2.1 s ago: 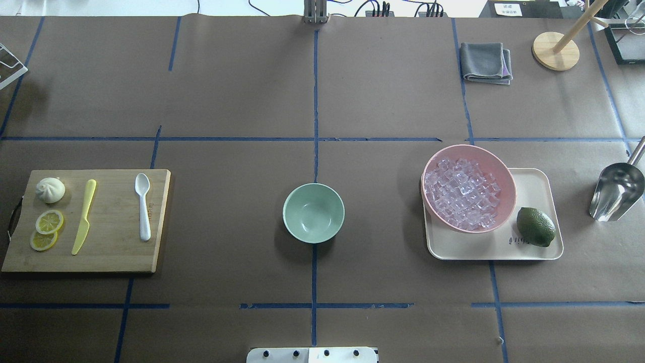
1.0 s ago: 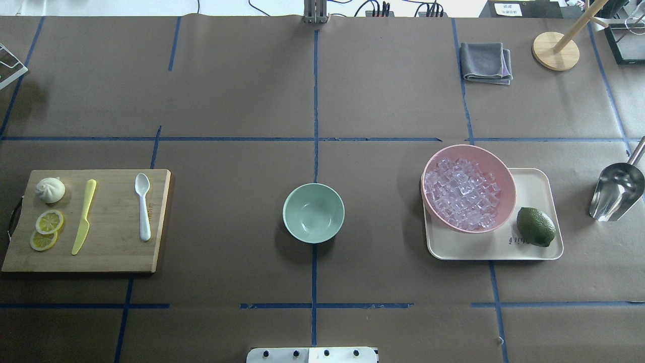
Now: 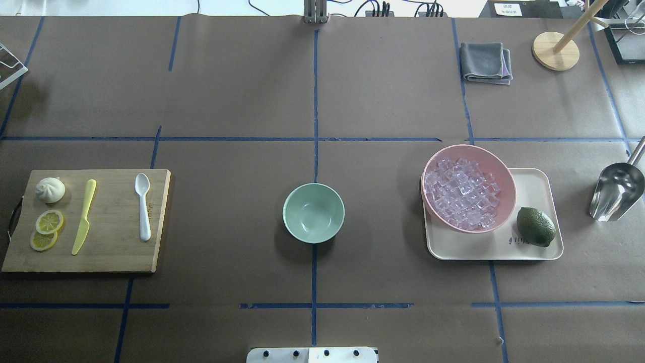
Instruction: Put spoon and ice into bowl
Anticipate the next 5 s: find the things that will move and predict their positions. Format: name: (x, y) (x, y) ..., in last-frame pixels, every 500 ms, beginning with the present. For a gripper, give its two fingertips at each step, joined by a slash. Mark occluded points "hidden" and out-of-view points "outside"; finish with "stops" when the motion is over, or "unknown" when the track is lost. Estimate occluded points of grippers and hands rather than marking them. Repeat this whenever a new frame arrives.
white plastic spoon: (143, 206) (143, 206) (143, 206) (143, 206) (143, 206) (143, 206) (143, 206) (143, 206) (142, 207) (150, 203) (177, 192)
robot's left gripper: outside (25, 163)/(68, 159) (90, 193)/(131, 187) (114, 205)/(154, 201) (119, 208)/(157, 204) (126, 208)/(160, 205) (130, 209)/(157, 206) (131, 210)/(154, 207) (138, 210)/(147, 209) (143, 209)/(150, 208) (172, 194)/(179, 194)

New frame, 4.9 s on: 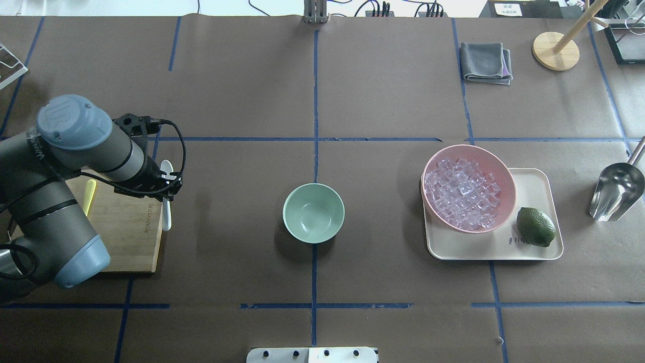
white plastic spoon: (166, 195) (217, 190) (254, 198) (273, 207) (292, 217) (306, 224) stops
robot's left gripper: (163, 199)/(170, 198) (216, 195)/(224, 195) (257, 205)/(264, 207) (284, 226)/(290, 229) (300, 226)/(307, 230) (286, 208)/(319, 226) (233, 168)/(268, 187) (105, 112)/(138, 133) outside outside outside
robot's right gripper: outside outside outside outside outside outside outside outside outside outside (572, 141)/(612, 134)

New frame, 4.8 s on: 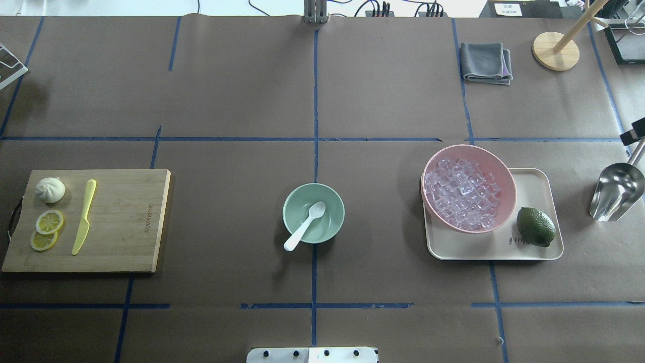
clear ice cube: (466, 189) (466, 189) (466, 189) (466, 189) (466, 189) (465, 189) (443, 184) (421, 178) hidden hidden hidden
robot's right gripper: (622, 141)/outside (513, 150)/(553, 140) (464, 181)/(501, 167) (449, 194)/(483, 181) (453, 196)/(480, 186) (462, 194)/(472, 190) (462, 188)/(472, 185) (422, 182)/(433, 180) (347, 192)/(360, 193) (311, 202)/(322, 205) (315, 208)/(325, 211)

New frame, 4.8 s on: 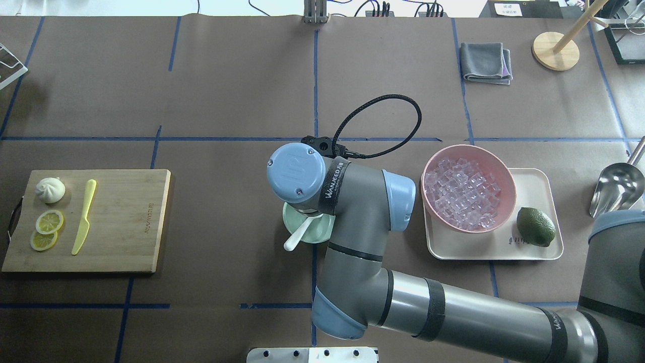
robot's right gripper: (313, 205)/(323, 208) (312, 209)/(325, 213) (302, 203)/(325, 210) (310, 165)/(349, 175) (399, 112)/(444, 114) (513, 87)/(559, 80) (623, 123)/outside outside outside stops

